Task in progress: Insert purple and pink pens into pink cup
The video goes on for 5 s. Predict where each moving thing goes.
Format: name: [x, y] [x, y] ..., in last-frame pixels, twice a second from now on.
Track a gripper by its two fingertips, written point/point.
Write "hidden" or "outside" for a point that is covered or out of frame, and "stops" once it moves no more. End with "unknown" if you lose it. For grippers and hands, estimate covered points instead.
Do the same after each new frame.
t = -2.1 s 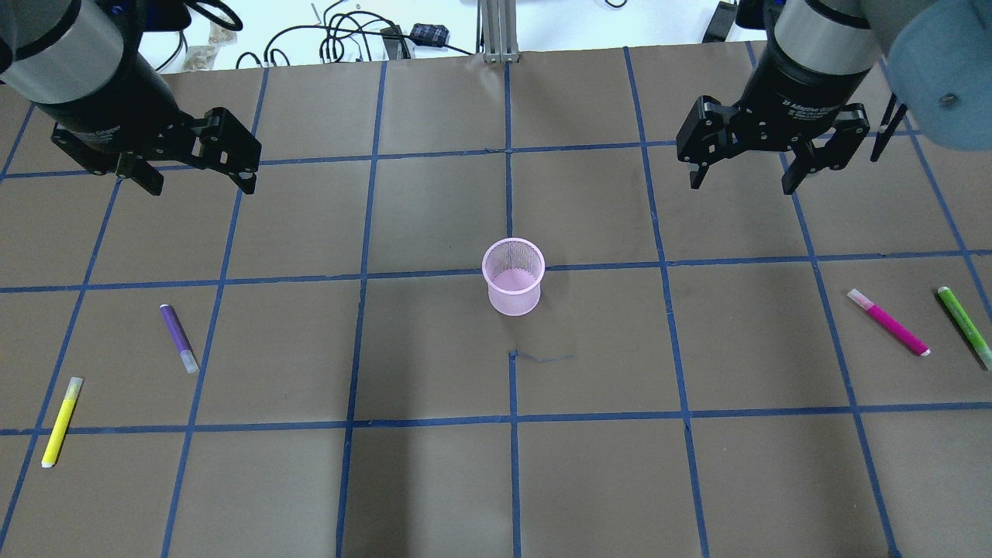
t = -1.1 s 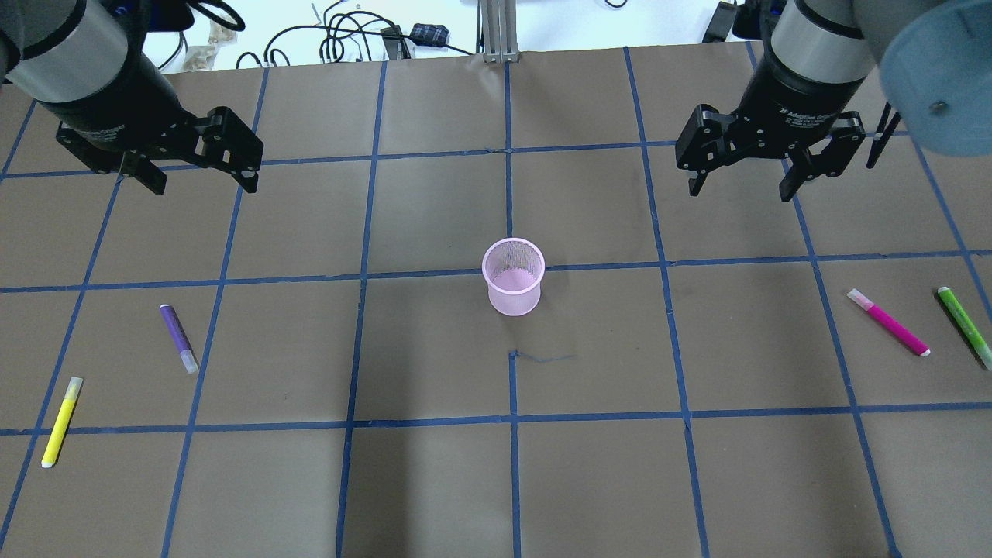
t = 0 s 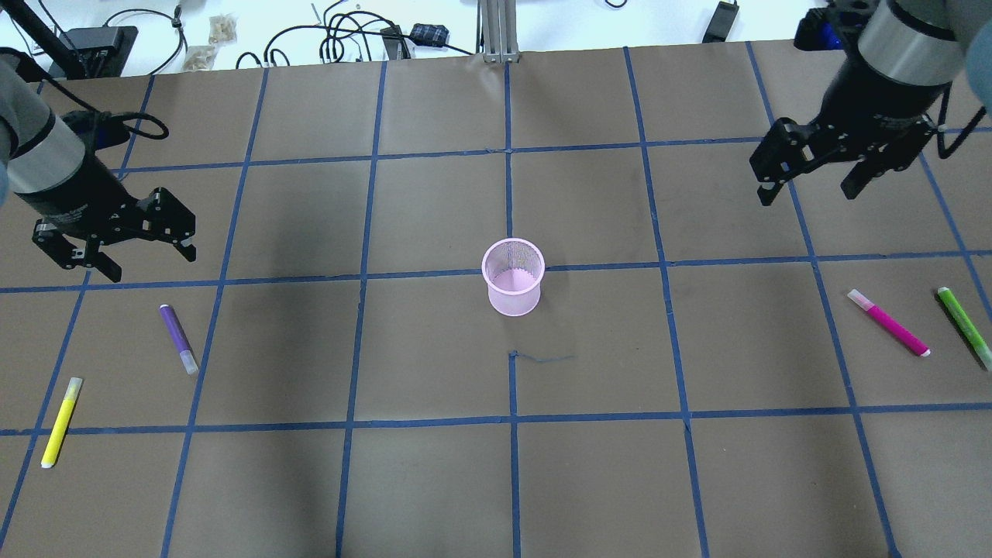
purple pen: [178, 338] [178, 338] [178, 338] [178, 338] [178, 338] [178, 338] [178, 338] [178, 338] [178, 338] [179, 331] [184, 306]
pink pen: [888, 322] [888, 322] [888, 322] [888, 322] [888, 322] [888, 322] [890, 323] [901, 323] [917, 281] [860, 215] [748, 185]
robot's left gripper: [124, 275]/[192, 256] [115, 301]/[173, 277] [98, 306]/[153, 282] [103, 314]/[153, 286] [116, 320]/[161, 282] [150, 311]/[192, 278] [134, 324]/[179, 292] [141, 331]/[182, 299] [155, 326]/[180, 307] [164, 316]/[173, 310] [159, 292]/[168, 285]
robot's right gripper: [764, 199]/[842, 194] [880, 234]/[936, 208] [937, 300]/[969, 256] [925, 337]/[949, 293] [921, 346]/[945, 304] [914, 358]/[935, 321] [911, 356]/[922, 336] [934, 349]/[938, 342] [961, 310]/[966, 301] [913, 225]/[917, 214] [775, 192]/[780, 181]

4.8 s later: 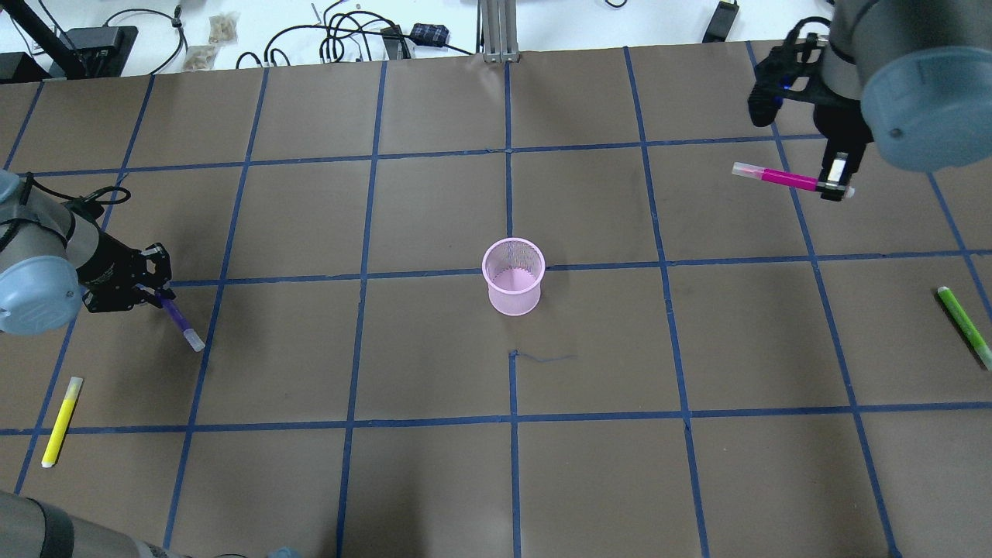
purple pen: [180, 321] [191, 281] [215, 259] [246, 254] [262, 253] [270, 251] [305, 250] [367, 251] [428, 253] hidden hidden
pink pen: [794, 180] [670, 195] [576, 237] [551, 263] [535, 268] [523, 270] [518, 271] [518, 271] [518, 271] hidden hidden
robot's left gripper: [162, 302]/[171, 295] [171, 262]/[180, 255] [197, 230]/[207, 224] [229, 223]/[240, 218] [246, 223]/[257, 218] [253, 222]/[264, 217] [259, 215]/[270, 210] [315, 211]/[327, 207] [407, 215]/[419, 210] [446, 218]/[458, 213] [466, 214]/[477, 208]
robot's right gripper: [831, 197]/[836, 186] [702, 205]/[706, 193] [617, 240]/[618, 228] [586, 259]/[585, 248] [562, 259]/[561, 247] [559, 260]/[558, 248] [559, 272]/[556, 216] [638, 218]/[657, 156] [701, 171]/[762, 127] [688, 172]/[765, 158] [714, 182]/[796, 175]

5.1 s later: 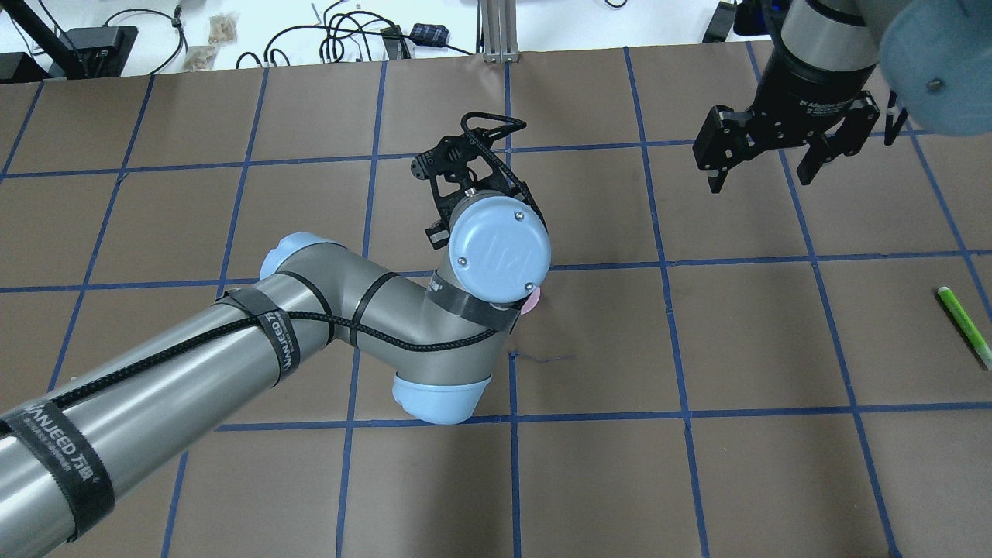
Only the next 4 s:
robot's left gripper: [468, 210]/[479, 204] [475, 202]/[486, 197] [471, 210]/[482, 205] [446, 220]/[494, 198] [436, 214]/[491, 188] [351, 188]/[413, 167] [243, 187]/[315, 176] [219, 188]/[299, 185] [216, 190]/[297, 189]

